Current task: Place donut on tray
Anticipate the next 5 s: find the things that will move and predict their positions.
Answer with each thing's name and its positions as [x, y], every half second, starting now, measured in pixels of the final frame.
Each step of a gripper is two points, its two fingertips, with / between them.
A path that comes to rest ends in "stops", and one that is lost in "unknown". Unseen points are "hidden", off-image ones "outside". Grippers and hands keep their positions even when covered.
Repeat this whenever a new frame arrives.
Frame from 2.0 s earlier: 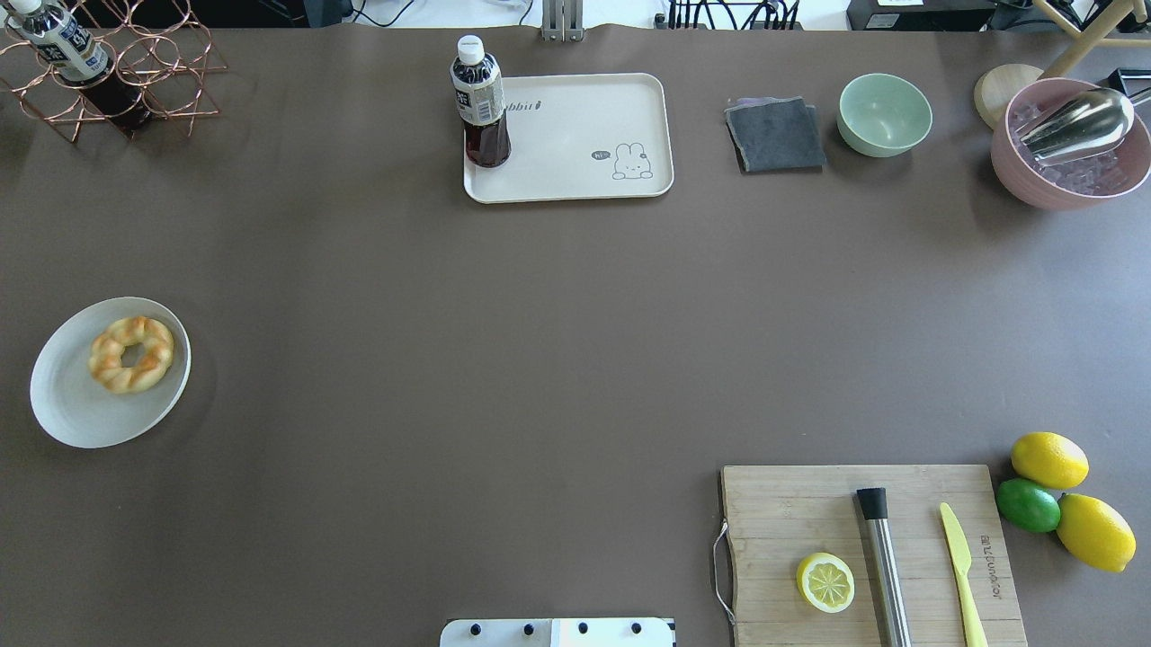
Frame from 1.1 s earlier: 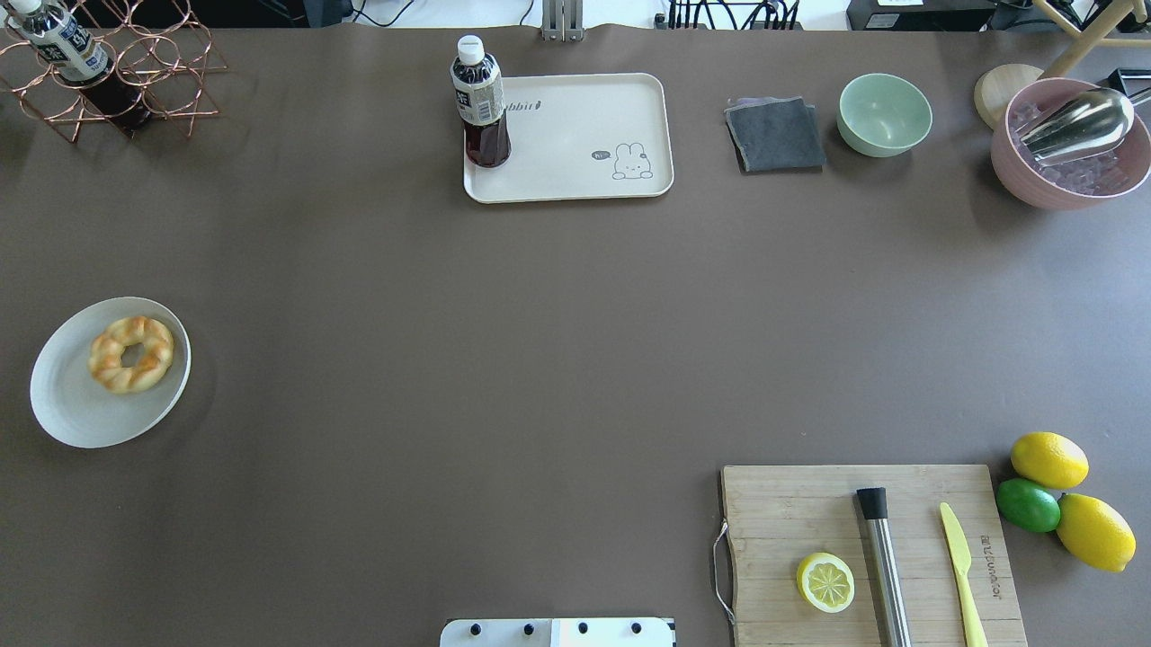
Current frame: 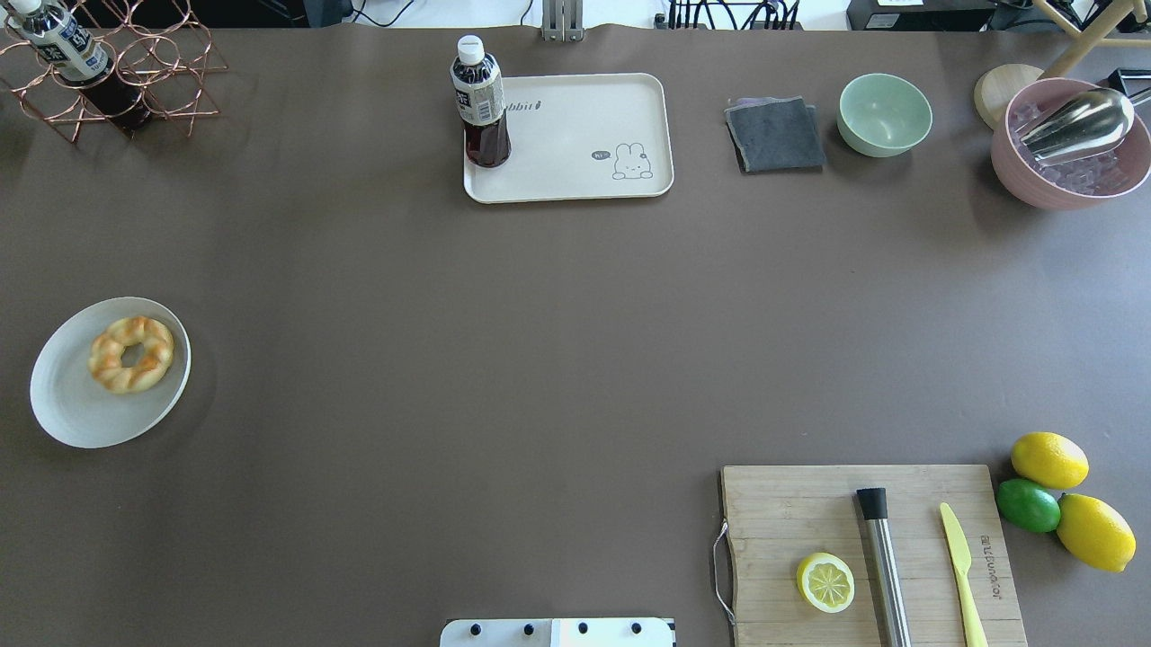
white round plate: [110, 372] [110, 372] [110, 372] [110, 372] [110, 372] [110, 372] [110, 372] [112, 366] [124, 357] [122, 326] [161, 265]
golden twisted donut: [131, 354] [131, 354] [131, 354] [131, 354] [131, 354] [131, 354] [131, 354] [132, 348] [142, 339] [141, 309] [178, 249]
robot's left gripper: outside outside outside outside outside/[26, 326] [1, 332]/[58, 341] [17, 339]/[68, 349] [48, 345]/[58, 347] [67, 350]/[69, 350] [48, 319]/[50, 319] [65, 271]/[67, 271]

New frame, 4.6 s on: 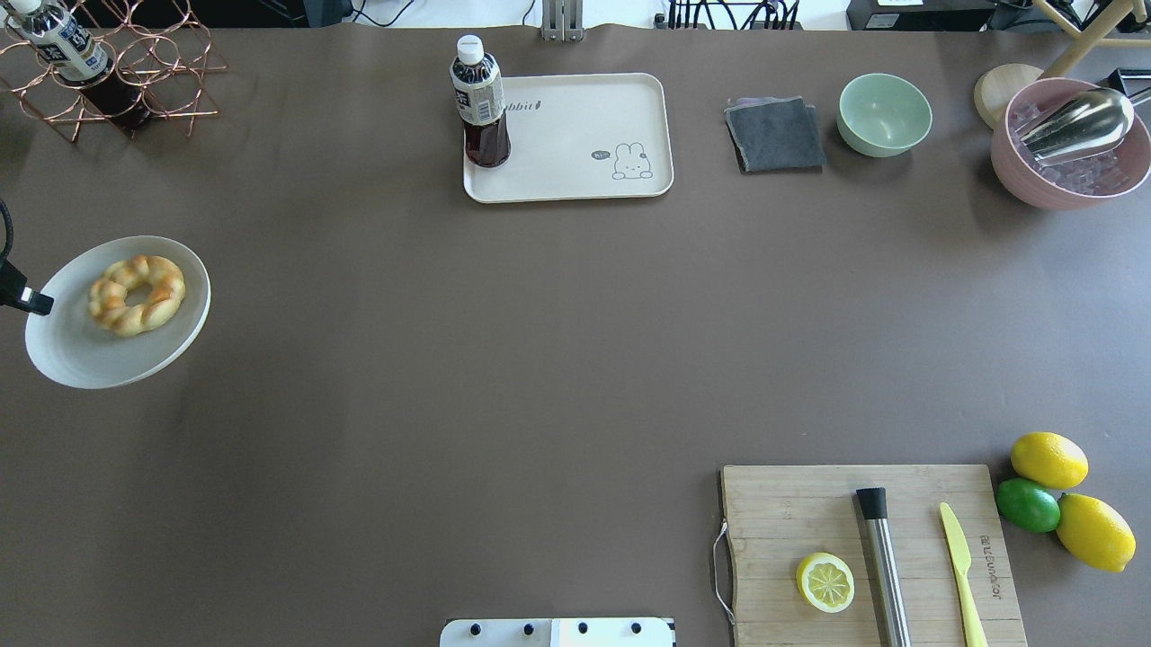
white round plate: [117, 311] [178, 248] [352, 238] [421, 246] [474, 257] [527, 267] [555, 279] [567, 285] [574, 296] stops
golden twisted donut: [137, 295] [193, 232] [357, 216] [421, 223] [470, 234] [520, 244] [544, 256] [556, 262] [562, 271] stops
robot's left gripper: [46, 308]/[48, 308] [92, 250]/[94, 250] [269, 244]/[272, 243] [404, 278]/[407, 277] [426, 287]/[429, 286] [442, 291]/[445, 290] [469, 306]/[471, 304] [480, 310]/[483, 309] [486, 320]/[489, 319] [492, 332]/[495, 331] [494, 334]/[497, 333]
robot's right gripper: outside outside outside outside [1057, 183]/[1119, 197] [948, 177]/[1009, 192] [745, 203]/[810, 228] [638, 262]/[706, 286] [629, 286]/[695, 309] [645, 301]/[669, 309] [654, 306]/[658, 307]

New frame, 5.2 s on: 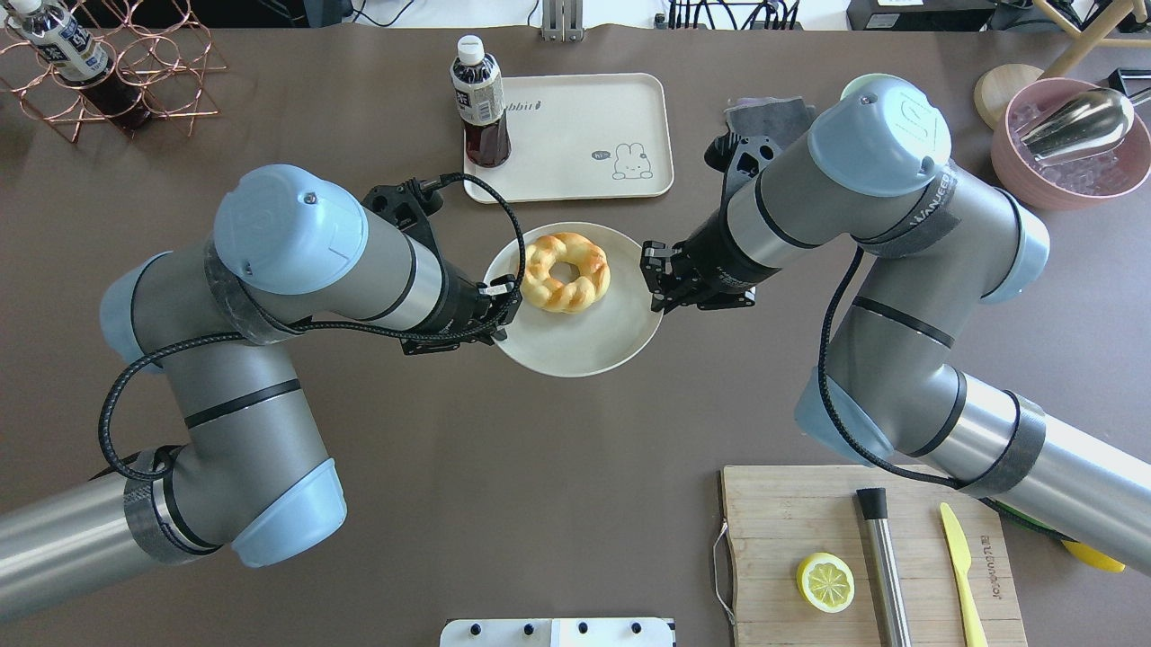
white round plate: [574, 298] [579, 285] [584, 287] [593, 231] [603, 167] [599, 98] [602, 100] [590, 123] [577, 137] stops
golden twisted donut: [565, 271] [568, 258] [573, 260] [586, 206] [601, 143] [601, 78] [605, 83] [593, 107] [583, 120] stops
robot's left gripper: [494, 334]/[499, 332] [464, 338]/[523, 311] [444, 311]/[513, 276] [339, 228]/[409, 190] [242, 228]/[313, 201] [103, 195]/[179, 180] outside/[34, 185] outside outside outside outside
robot's right gripper: [654, 306]/[657, 307] [659, 296]/[662, 297] [664, 297]/[667, 298] [671, 281]/[674, 282] [688, 209]/[690, 211] [661, 139]/[664, 141] [658, 135]/[659, 137] [636, 158]/[638, 160] [628, 155]/[638, 164] [691, 99]/[735, 138] [890, 125]/[951, 151]

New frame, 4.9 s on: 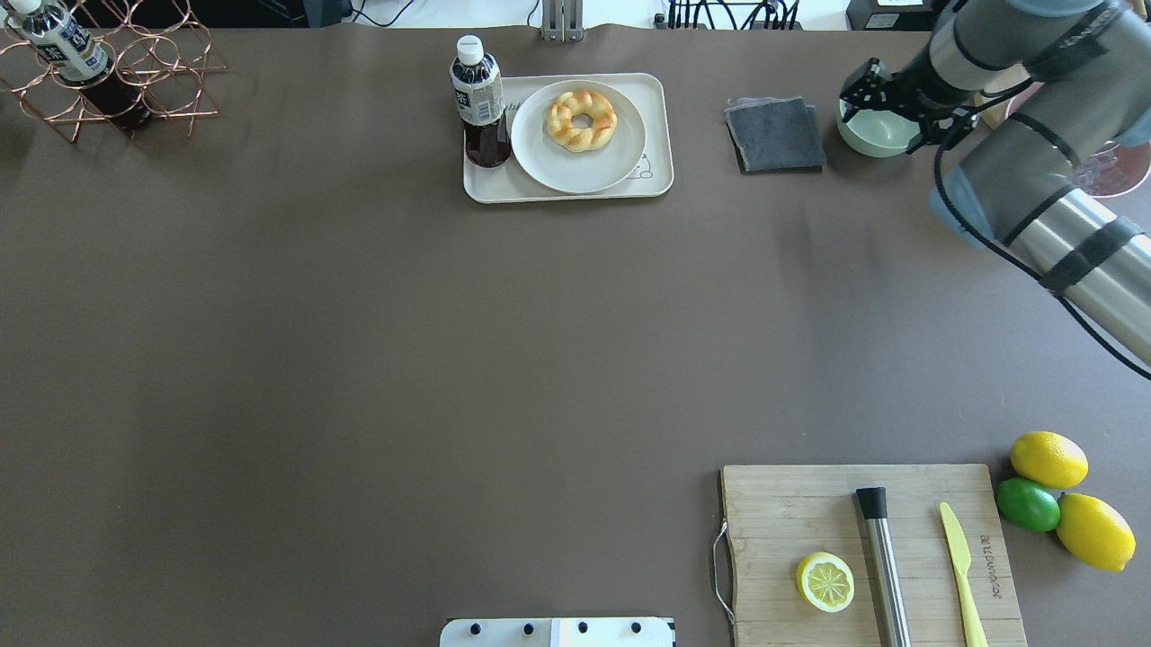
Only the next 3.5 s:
robot's right gripper: [847, 120]/[905, 148] [1028, 157]/[1098, 186] outside outside outside outside outside outside

